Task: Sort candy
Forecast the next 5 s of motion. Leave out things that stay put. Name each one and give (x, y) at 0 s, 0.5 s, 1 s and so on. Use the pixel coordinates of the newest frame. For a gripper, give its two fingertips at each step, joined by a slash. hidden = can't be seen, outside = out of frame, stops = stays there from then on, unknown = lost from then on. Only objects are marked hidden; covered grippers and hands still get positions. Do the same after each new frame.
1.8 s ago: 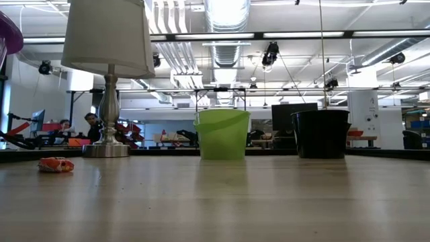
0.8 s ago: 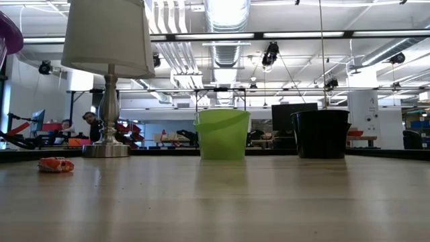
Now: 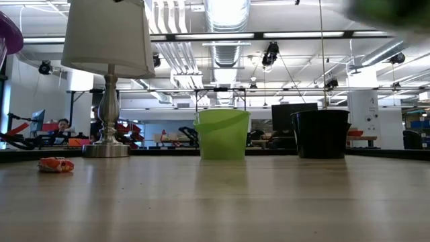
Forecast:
robot's left gripper: outside outside outside outside outside outside outside outside outside outside (76, 29)/(93, 25)
robot's right gripper: (429, 21)/(428, 22) outside outside outside outside outside outside outside/(235, 4) outside/(236, 4) (244, 12)/(245, 24) (275, 50)/(266, 55)

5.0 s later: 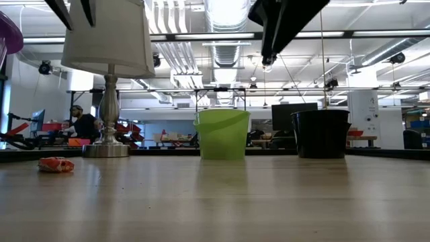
orange wrapped candy: (56, 165) (56, 165) (56, 165) (56, 165) (56, 165) (56, 165) (54, 163) (67, 155) (104, 136) (141, 118) (177, 98)
robot's left gripper: (76, 29)/(93, 25) (92, 59)/(109, 59) (59, 95)/(79, 95) (54, 128)/(73, 128) (60, 129)/(79, 130) (46, 142)/(75, 143) (48, 160)/(75, 162) (44, 171)/(67, 174) (66, 167)/(69, 167) (136, 129)/(139, 128) (179, 101)/(181, 101)
robot's right gripper: (275, 50)/(266, 55) (297, 80)/(285, 82) (339, 114)/(323, 115) (343, 119)/(327, 120) (340, 119)/(326, 120) (348, 126)/(333, 127) (351, 127)/(336, 128) (363, 126)/(345, 127) (362, 126)/(344, 127) (375, 122)/(356, 123) (369, 87)/(357, 92)

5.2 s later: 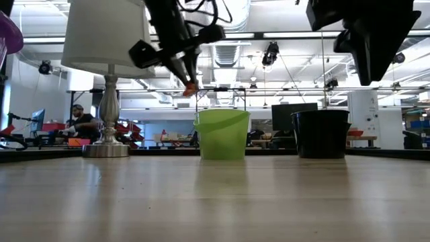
orange wrapped candy: (191, 89) (209, 88) hidden hidden hidden hidden hidden hidden hidden hidden hidden
robot's left gripper: (192, 91)/(193, 90) (210, 87)/(211, 86) (224, 94)/(225, 94) (222, 97)/(228, 93) (195, 59)/(201, 58) outside outside outside (99, 34)/(105, 29) outside outside
robot's right gripper: (374, 80)/(366, 85) (388, 79)/(385, 84) (418, 86)/(416, 89) (428, 91)/(426, 93) (392, 80)/(392, 83) (358, 24)/(356, 33) outside outside outside outside outside

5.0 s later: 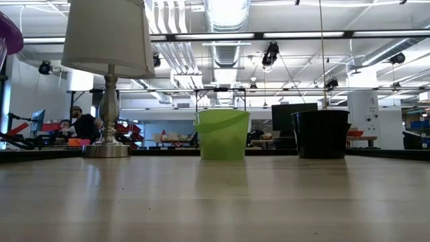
robot's right gripper: outside outside outside outside outside outside outside outside/(414, 43) outside/(414, 47) outside/(410, 48) outside/(405, 46)

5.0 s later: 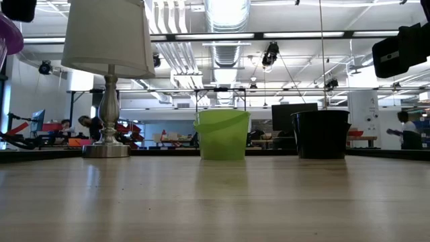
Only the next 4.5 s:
robot's right gripper: outside/(405, 46) outside/(404, 46) outside/(404, 46) outside/(404, 46) outside/(404, 45) outside/(404, 45) outside/(404, 39) outside/(403, 29) stops

